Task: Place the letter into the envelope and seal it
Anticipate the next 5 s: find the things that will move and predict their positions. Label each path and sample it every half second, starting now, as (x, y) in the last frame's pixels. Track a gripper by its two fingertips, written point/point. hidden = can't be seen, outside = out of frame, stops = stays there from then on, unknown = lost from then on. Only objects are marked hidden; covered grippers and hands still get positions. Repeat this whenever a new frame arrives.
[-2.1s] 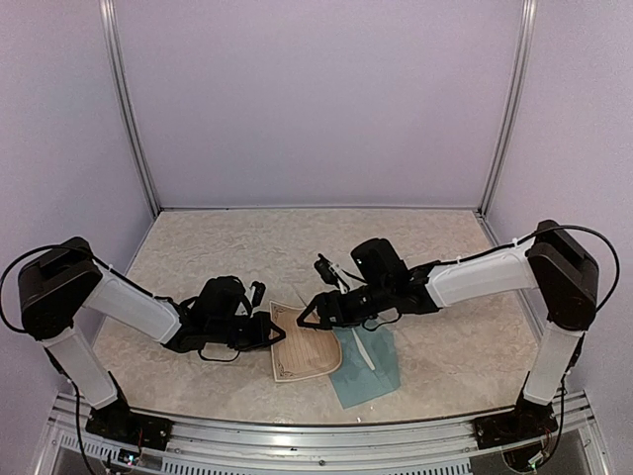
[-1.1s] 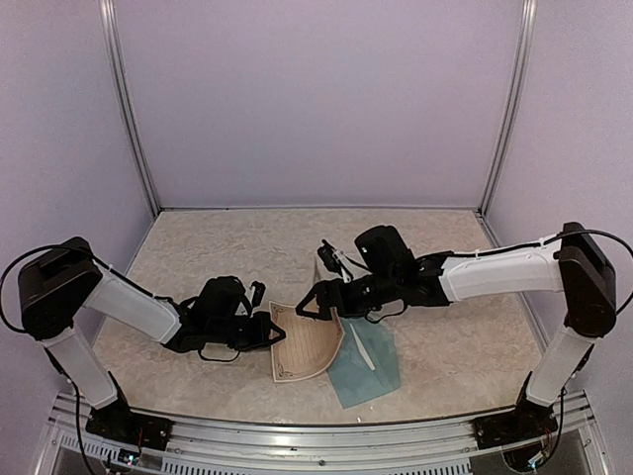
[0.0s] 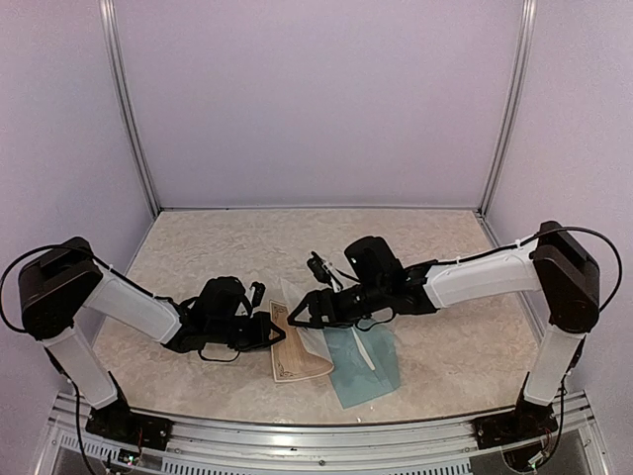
robot's left gripper: (283, 335)/(284, 335) (283, 335)/(284, 335) (271, 340)/(282, 336) (268, 340)/(284, 332) (266, 340)/(283, 331) (274, 339)/(285, 333) (281, 322)/(288, 320) (287, 341)/(292, 340) stops
robot's right gripper: (289, 322)/(310, 322) (288, 332)/(309, 333) (290, 335)/(311, 336) (290, 336)/(312, 337) (290, 336)/(312, 337) (287, 339)/(308, 340) (287, 339)/(308, 340) (286, 339)/(308, 340) (304, 317)/(329, 319) (319, 337)/(340, 340) (324, 342)/(331, 344)

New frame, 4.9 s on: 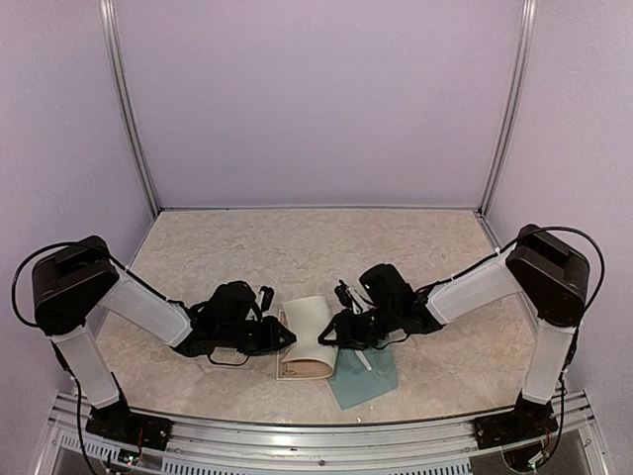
cream letter paper: (308, 338) (311, 337) (307, 300) (309, 289) (308, 290) (308, 290) (303, 289) (302, 292) (300, 294) (302, 294) (305, 294)
robot's left gripper: (290, 340)/(295, 338) (267, 330)/(284, 324) (254, 308)/(270, 303) (282, 289)/(291, 289) (295, 297)/(298, 296) (298, 294)/(298, 294) (293, 292)/(297, 292) (295, 297)/(300, 297) stops
robot's right gripper: (320, 340)/(331, 343) (329, 340)/(331, 341) (326, 304)/(327, 304) (331, 295)/(332, 294) (327, 292)/(330, 290) (315, 297)/(321, 295) (305, 292)/(312, 291) (304, 295)/(314, 294) (296, 297)/(309, 297) (313, 285)/(327, 283) (311, 287)/(314, 283)

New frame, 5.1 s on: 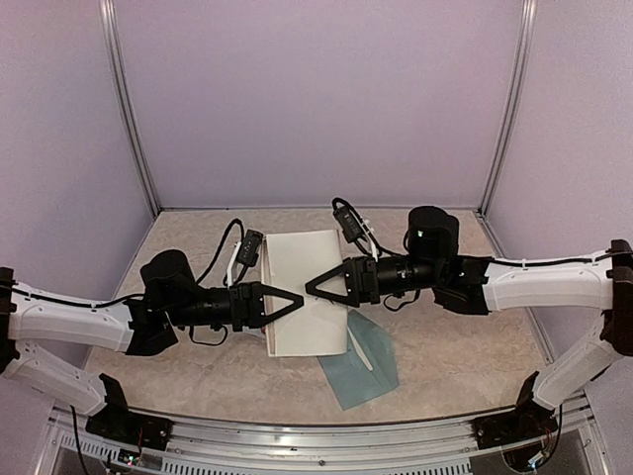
cream letter paper: (306, 294) (306, 294) (304, 297) (304, 298) (304, 296) (303, 292) (298, 291) (292, 289) (291, 289) (292, 293) (300, 307)
robot's left gripper: (302, 300)/(302, 300) (308, 300)/(309, 301) (309, 300)/(311, 301) (309, 300)/(312, 301) (310, 300)/(311, 300) (308, 293)/(308, 293) (302, 292)/(302, 293) (298, 289)/(298, 289) (295, 287)/(295, 287) (298, 299)/(298, 299) (305, 309)/(305, 309)
robot's right gripper: (307, 289)/(309, 285) (296, 284)/(299, 283) (291, 286)/(295, 285) (290, 285)/(295, 285) (291, 282)/(298, 282) (313, 290)/(314, 288) (319, 298)/(321, 296) (327, 311)/(327, 310) (330, 330)/(330, 330) (324, 309)/(327, 304) (325, 280)/(325, 279)

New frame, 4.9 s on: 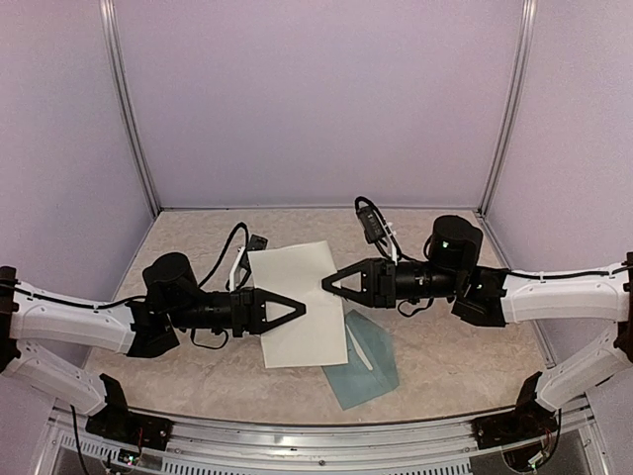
cream letter paper: (299, 306) (305, 314) (310, 315) (323, 323) (336, 344) (328, 321) (315, 270) (318, 262) (322, 293) (323, 316) (324, 327)
robot's left gripper: (304, 308)/(304, 308) (309, 318)/(309, 318) (311, 320)/(311, 320) (285, 298)/(294, 307) (303, 286)/(315, 306) (315, 320)/(315, 321) (273, 256)/(273, 256) (278, 253)/(278, 254) (256, 242)/(273, 257) (293, 289)/(300, 304) (302, 309)/(303, 313)
robot's right gripper: (324, 283)/(324, 281) (329, 267)/(329, 266) (334, 258)/(334, 257) (342, 264)/(342, 264) (336, 296)/(336, 296) (337, 294)/(340, 284) (363, 276)/(368, 271) (348, 272)/(348, 272) (354, 284)/(354, 284) (356, 321)/(356, 320) (356, 330)/(356, 330)

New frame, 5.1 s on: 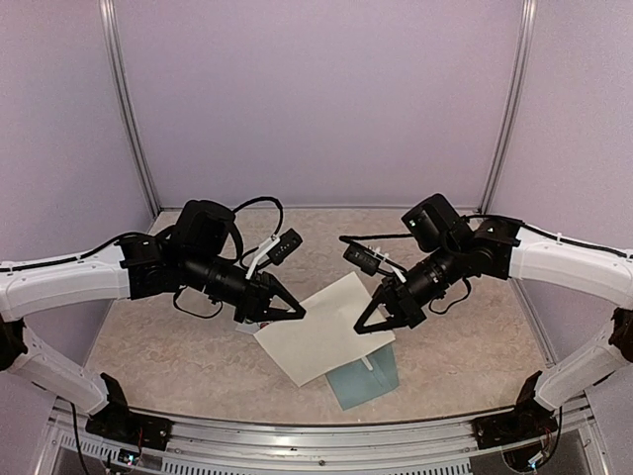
cream letter paper: (325, 329) (327, 330) (322, 326) (303, 329) (309, 328) (322, 324) (325, 332) (312, 352) (308, 350) (306, 345) (305, 346)
robot's left gripper: (304, 313)/(304, 314) (304, 313)/(305, 314) (303, 299)/(303, 299) (297, 297)/(297, 297) (289, 298)/(289, 299) (291, 314)/(291, 315) (300, 314)/(300, 314) (301, 314)/(301, 314) (301, 312)/(301, 313) (301, 308)/(301, 309) (299, 302)/(300, 308)
robot's right gripper: (357, 330)/(357, 330) (347, 318)/(347, 309) (337, 296)/(338, 296) (293, 331)/(294, 330) (311, 312)/(315, 287) (360, 248)/(372, 241) (336, 305)/(336, 292) (310, 344)/(307, 329) (305, 344)/(303, 336) (299, 339)/(297, 334) (295, 336)/(295, 336)

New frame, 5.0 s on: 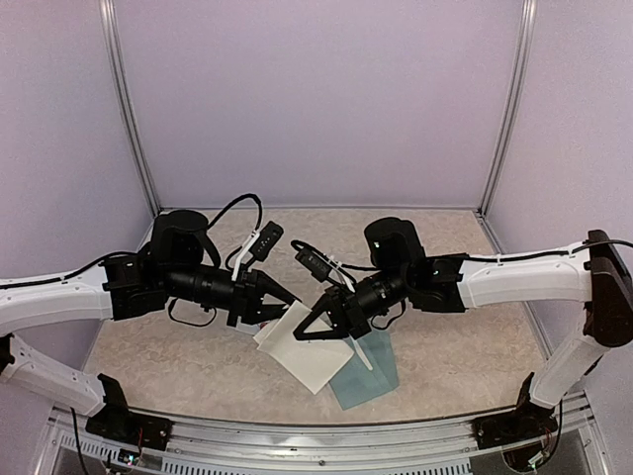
cream letter paper: (305, 346) (305, 346) (305, 347) (303, 345) (301, 343) (290, 338) (290, 340) (299, 282) (301, 237) (339, 232) (384, 317)
robot's left gripper: (299, 304)/(300, 308) (293, 293)/(296, 309) (302, 308)/(303, 310) (304, 307)/(304, 308) (294, 301)/(294, 301) (286, 299)/(286, 299) (289, 308)/(290, 312) (289, 265)/(289, 265) (284, 219)/(284, 219) (291, 249)/(310, 248) (299, 347)/(323, 338)
robot's right gripper: (296, 336)/(296, 336) (295, 336)/(295, 335) (297, 339)/(297, 338) (300, 327)/(300, 326) (313, 332)/(313, 331) (327, 338)/(327, 336) (331, 339)/(331, 339) (335, 286)/(346, 276) (312, 236)/(310, 234) (341, 226)/(341, 226) (391, 319)/(391, 319)

